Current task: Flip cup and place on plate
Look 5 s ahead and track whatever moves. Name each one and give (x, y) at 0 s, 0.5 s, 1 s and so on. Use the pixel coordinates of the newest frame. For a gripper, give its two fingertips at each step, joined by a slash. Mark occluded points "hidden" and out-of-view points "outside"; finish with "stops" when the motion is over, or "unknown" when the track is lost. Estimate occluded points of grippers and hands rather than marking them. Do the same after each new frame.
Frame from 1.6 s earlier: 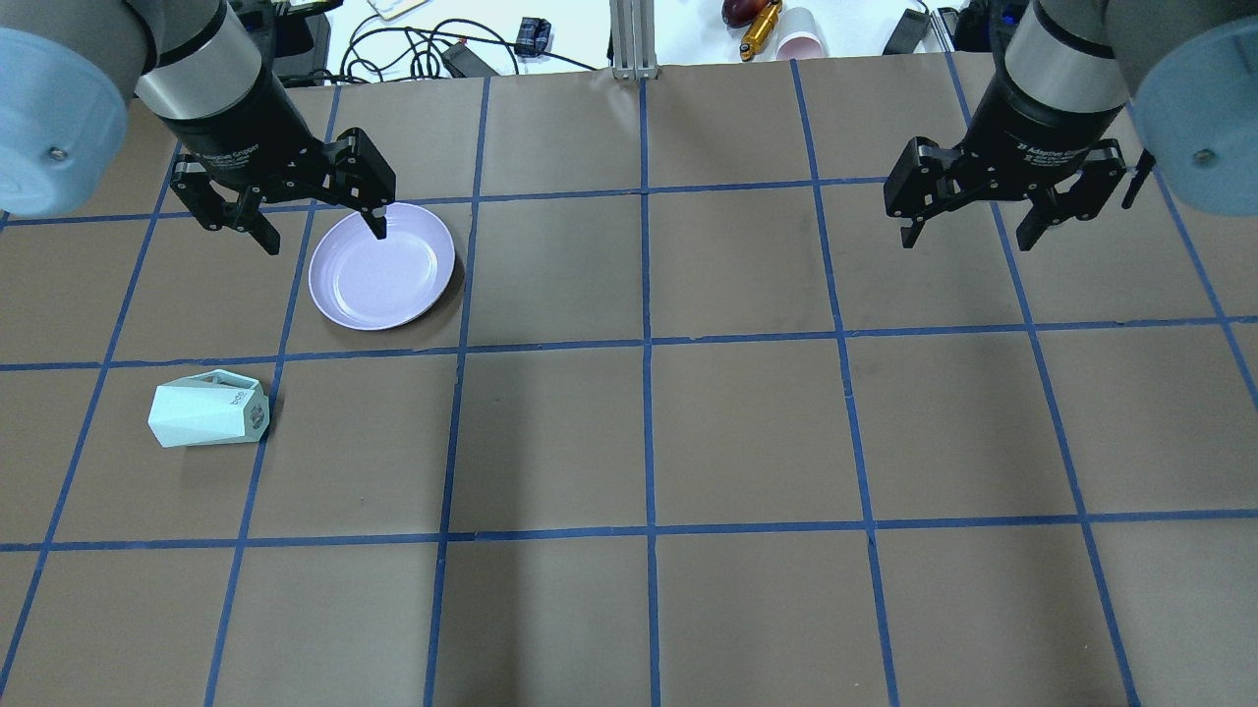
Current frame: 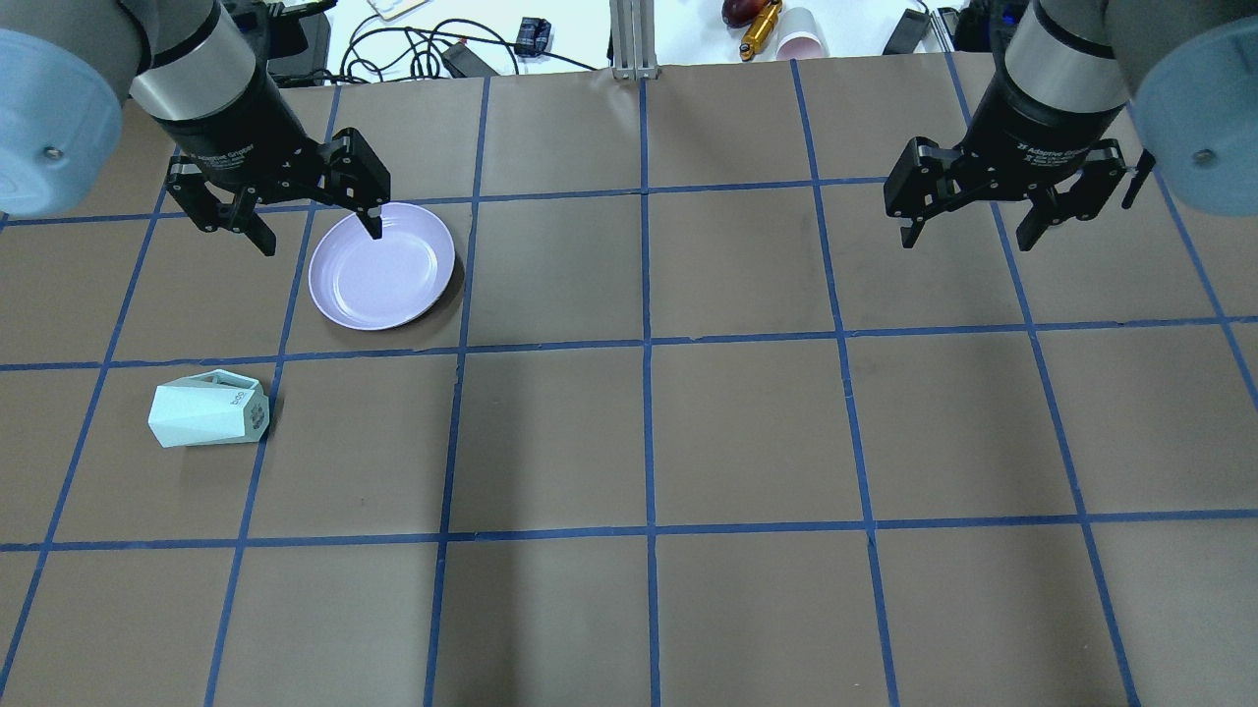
robot's left gripper: (278, 248)/(376, 232) (267, 243)/(363, 225) (206, 239)/(300, 215) (134, 242)/(219, 213) (59, 286)/(131, 259) (32, 332)/(89, 309) (56, 374)/(97, 354) (112, 404)/(142, 383) (145, 416)/(169, 394) (169, 420)/(190, 395) (183, 416)/(200, 389)

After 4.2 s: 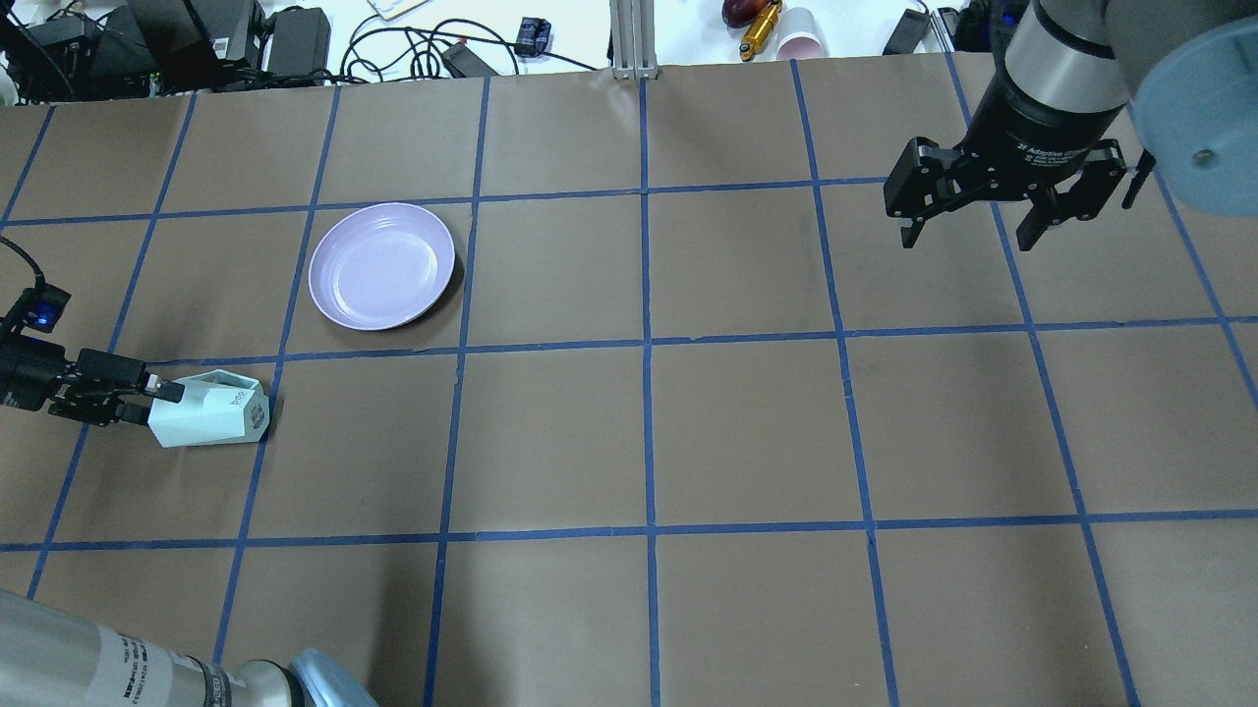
mint green faceted cup: (208, 410) (208, 410) (207, 410) (204, 410) (190, 397) (152, 354) (119, 311) (171, 258) (247, 216) (323, 222) (351, 238)
robot's left gripper: (160, 419)/(182, 396) (176, 417)/(195, 391) (192, 416)/(207, 389) (207, 408)/(215, 395) (187, 385)/(190, 381) (155, 358)/(158, 355) (135, 303)/(140, 300) (192, 245)/(199, 244) (278, 207)/(285, 207) (353, 216)/(361, 218) (378, 236)/(385, 238)

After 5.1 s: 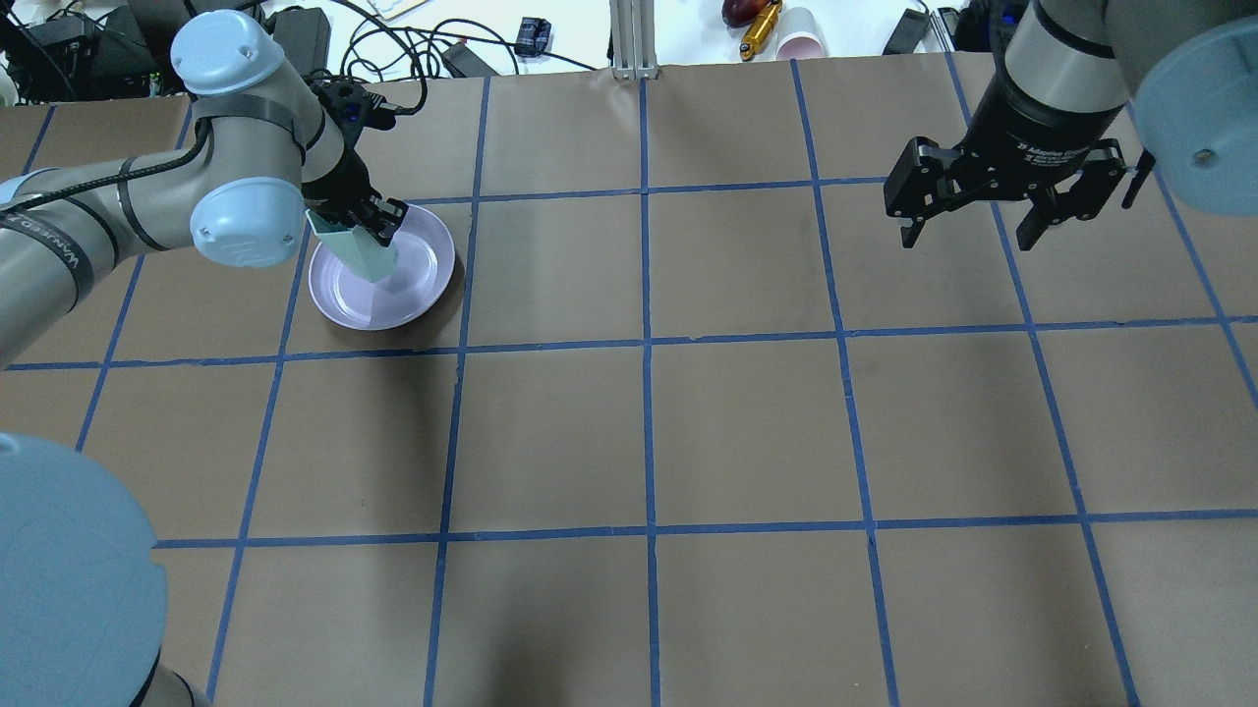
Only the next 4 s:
robot's left gripper: (380, 239)/(387, 240) (385, 251)/(392, 253) (381, 251)/(398, 256) (342, 228)/(406, 244) (311, 209)/(385, 215) (286, 213)/(370, 209) (285, 226)/(374, 218) (287, 237)/(380, 231) (284, 246)/(377, 240)

